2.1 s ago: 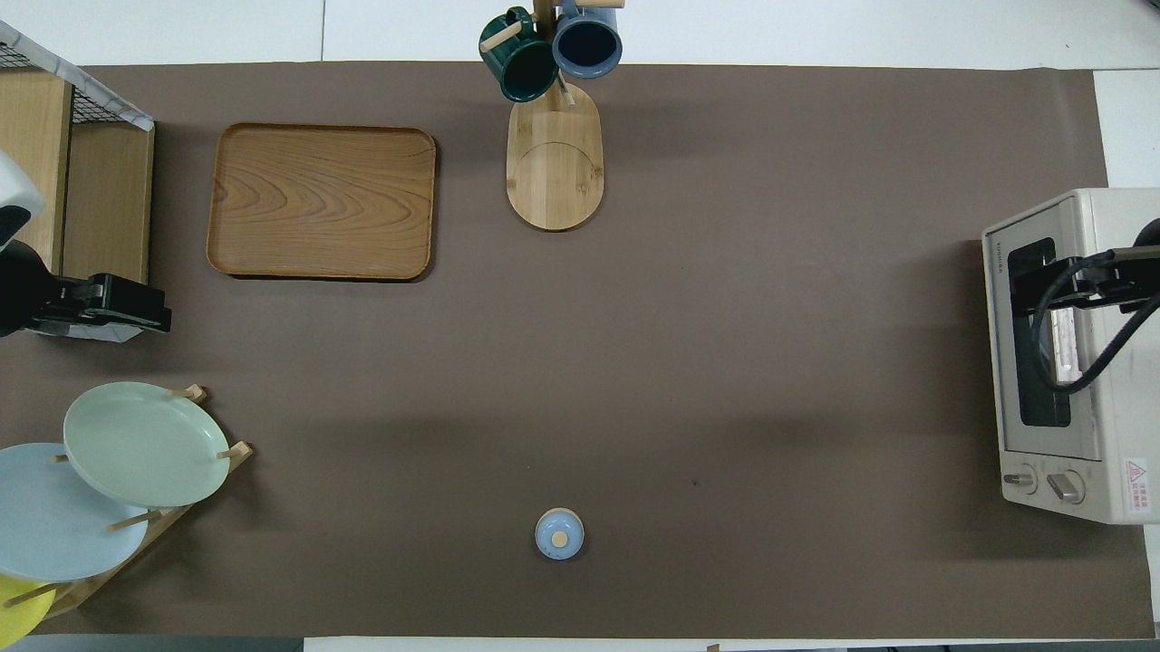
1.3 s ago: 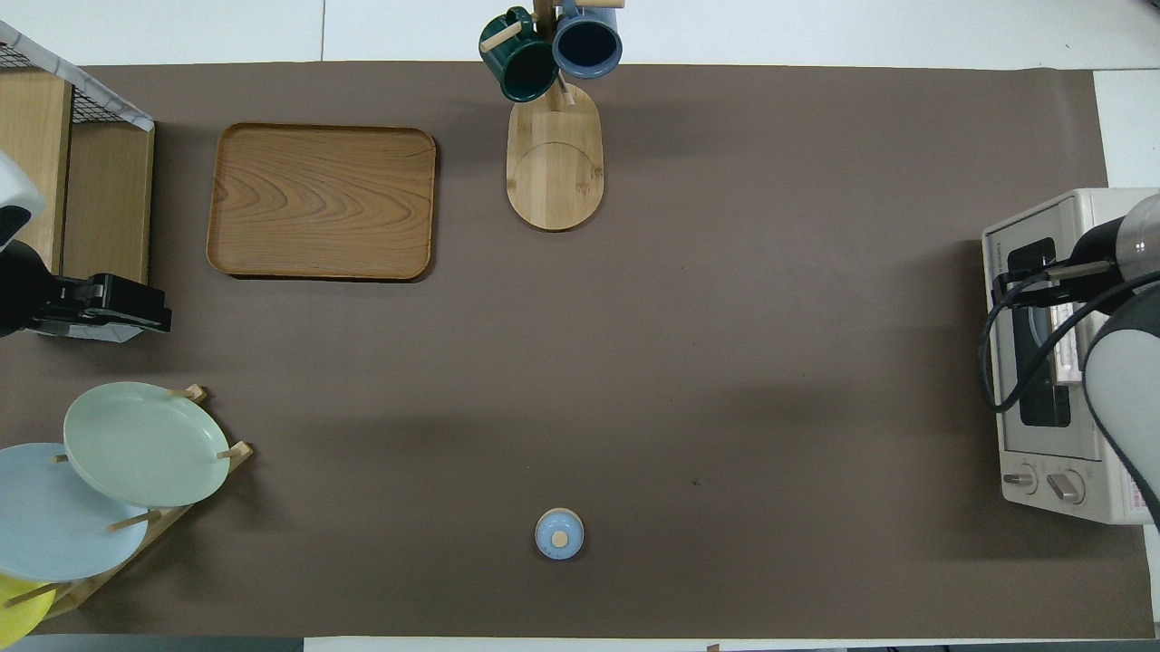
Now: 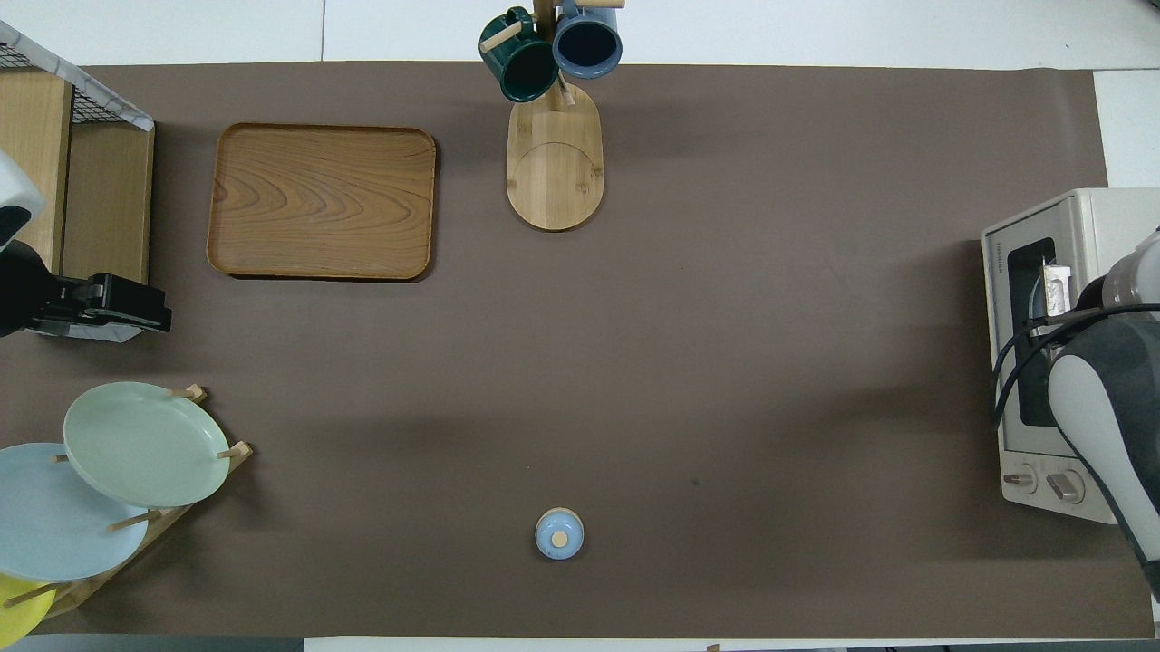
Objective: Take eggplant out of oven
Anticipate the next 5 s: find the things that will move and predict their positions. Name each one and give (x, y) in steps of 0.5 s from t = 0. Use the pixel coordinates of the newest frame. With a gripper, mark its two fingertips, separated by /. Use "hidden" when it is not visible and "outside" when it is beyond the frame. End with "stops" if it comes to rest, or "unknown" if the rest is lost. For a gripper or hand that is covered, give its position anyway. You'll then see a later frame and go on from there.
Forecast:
light blue plate: hidden hidden hidden (1048, 321) hidden (1017, 310) hidden hidden (575, 351) stops
toaster oven door: (1042, 331) (984, 334) (947, 340) stops
robot's left gripper: (158, 317)/(62, 321) (158, 317)/(62, 321) (158, 317)/(62, 321) (158, 317)/(62, 321) (158, 317)/(62, 321) (158, 317)/(62, 321) (158, 317)/(62, 321) (158, 317)/(62, 321) (158, 317)/(62, 321) (120, 321)/(92, 323) (175, 323)/(135, 323)
robot's right gripper: (1056, 337)/(1056, 337) (935, 325)/(934, 326) (861, 316)/(860, 316) (851, 299)/(846, 300) (970, 309)/(935, 311) (959, 322)/(943, 324) (893, 315)/(891, 316) (618, 353)/(616, 353) (514, 364)/(512, 364) (552, 337)/(527, 338) (778, 281)/(769, 282)

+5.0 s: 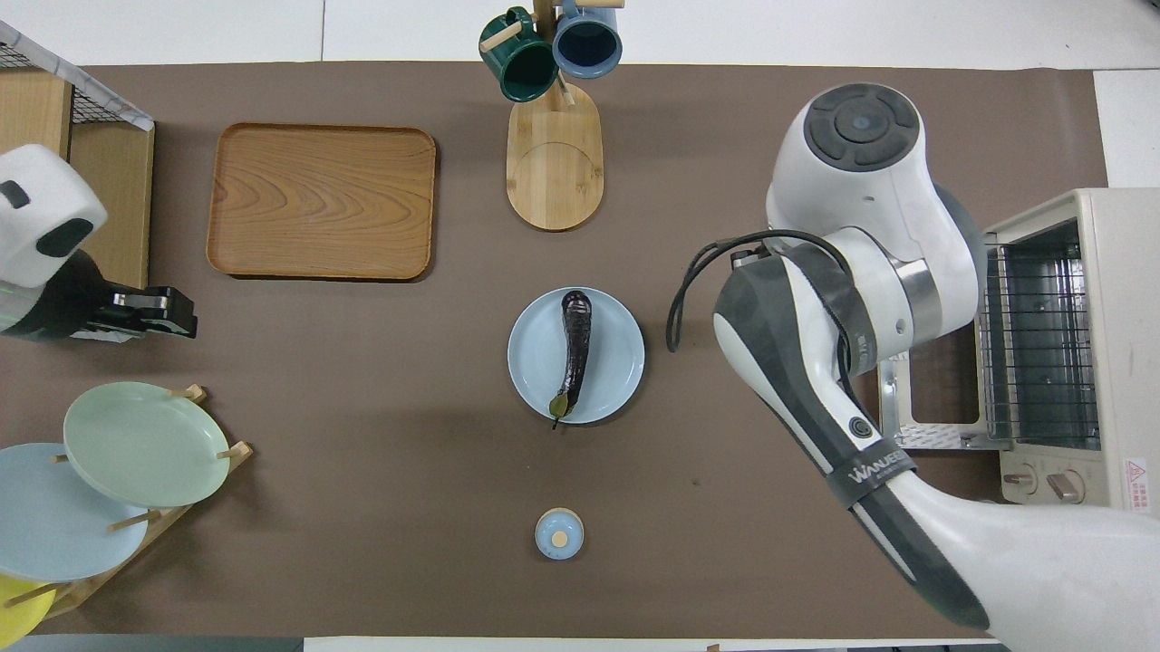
dark purple eggplant: (575, 353) (575, 353) (575, 353) (575, 353) (573, 352) (518, 323) (392, 260) (308, 213) stops
toaster oven door: (941, 340) (941, 340) (941, 340) (941, 340) (941, 340) (941, 340) (941, 340) (941, 340) (945, 340) (963, 336) (1000, 333)
robot's left gripper: (185, 324)/(141, 323) (435, 346)/(356, 340) (584, 369)/(518, 357) (607, 372)/(546, 361) (587, 368)/(568, 364) (563, 346)/(546, 344) (379, 257)/(361, 257) (313, 220)/(297, 222) (319, 211)/(297, 212) (295, 203)/(232, 209) (168, 249)/(82, 254)
robot's right gripper: (786, 284)/(779, 285) (857, 332)/(853, 333) (874, 339)/(868, 339) (871, 339)/(870, 339) (871, 340)/(870, 340) (871, 339)/(871, 339) (871, 339)/(871, 339) (872, 339)/(871, 339) (873, 338)/(872, 338) (898, 324)/(898, 324) (987, 308)/(987, 309)

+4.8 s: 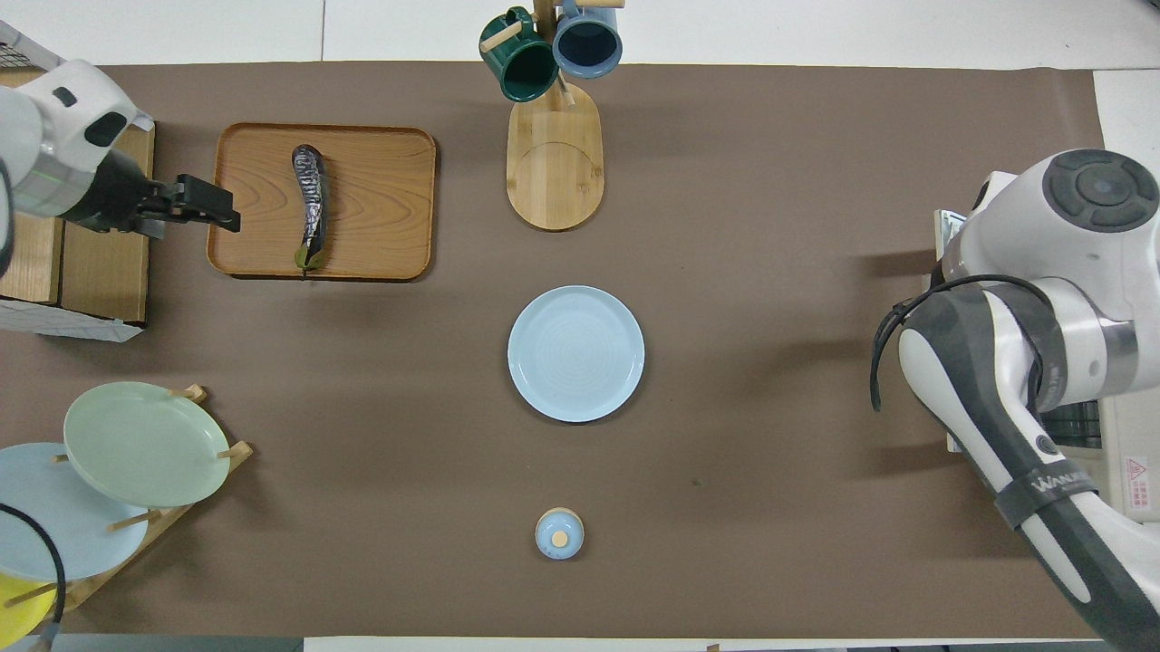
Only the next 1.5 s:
toaster oven door: (979, 333) (1022, 332) (1042, 331) (1042, 331)
robot's left gripper: (229, 219)/(156, 226) (120, 299)/(23, 302) (165, 333)/(72, 338) (152, 331)/(55, 336)
robot's right gripper: (930, 314)/(929, 314) (1064, 306)/(1064, 306) (1073, 295)/(1062, 298) (1062, 298)/(1001, 311)

